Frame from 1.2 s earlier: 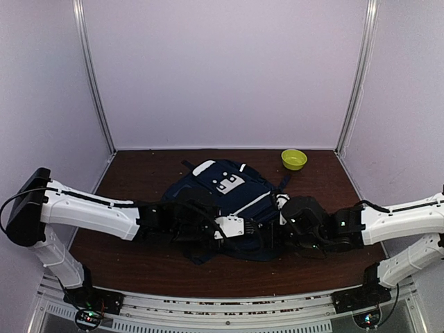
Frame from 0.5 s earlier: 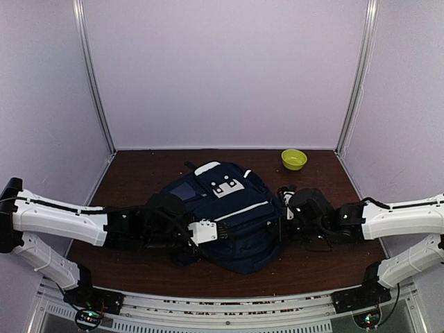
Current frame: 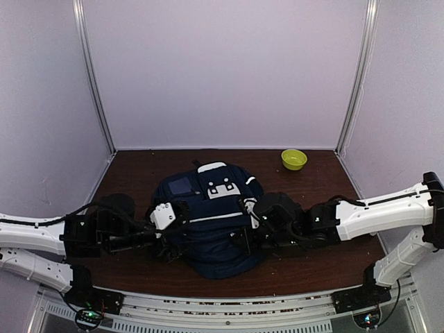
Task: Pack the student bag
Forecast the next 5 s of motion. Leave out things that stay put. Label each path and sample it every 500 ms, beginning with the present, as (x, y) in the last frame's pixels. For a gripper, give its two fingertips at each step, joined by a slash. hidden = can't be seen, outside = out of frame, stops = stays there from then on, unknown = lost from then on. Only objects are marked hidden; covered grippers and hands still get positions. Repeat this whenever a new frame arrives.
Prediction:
navy blue backpack: (210, 219) (210, 219) (210, 219) (210, 219) (210, 219) (210, 218) (209, 217) (205, 219) (193, 223) (185, 224) (184, 234)
left gripper: (182, 251)/(174, 258) (209, 253)/(198, 262) (217, 255)/(210, 262) (218, 257)/(211, 262) (217, 257)/(211, 262) (215, 253)/(209, 259) (210, 249)/(204, 255) (192, 245)/(185, 252) (165, 244)/(157, 252) (152, 245)/(144, 252) (172, 225)/(154, 241)
right gripper: (230, 234)/(232, 240) (234, 234)/(236, 243) (236, 234)/(238, 243) (234, 241)/(236, 252) (231, 244)/(235, 255) (229, 238)/(232, 246) (228, 230)/(231, 236) (239, 222)/(241, 228) (239, 212)/(241, 217) (228, 200)/(230, 205) (236, 172)/(240, 177)

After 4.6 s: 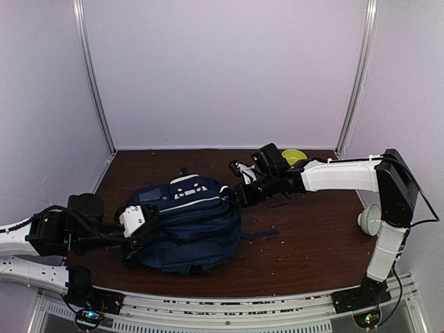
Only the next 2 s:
navy blue backpack: (183, 224) (184, 235) stops
left gripper: (150, 245)/(142, 253) (177, 223)/(158, 239) (181, 212)/(166, 228) (145, 175)/(141, 191) (121, 176)/(118, 191)
right gripper: (225, 196)/(227, 201) (243, 166)/(247, 171) (273, 154)/(276, 162) (300, 172)/(303, 192) (312, 178)/(311, 200)

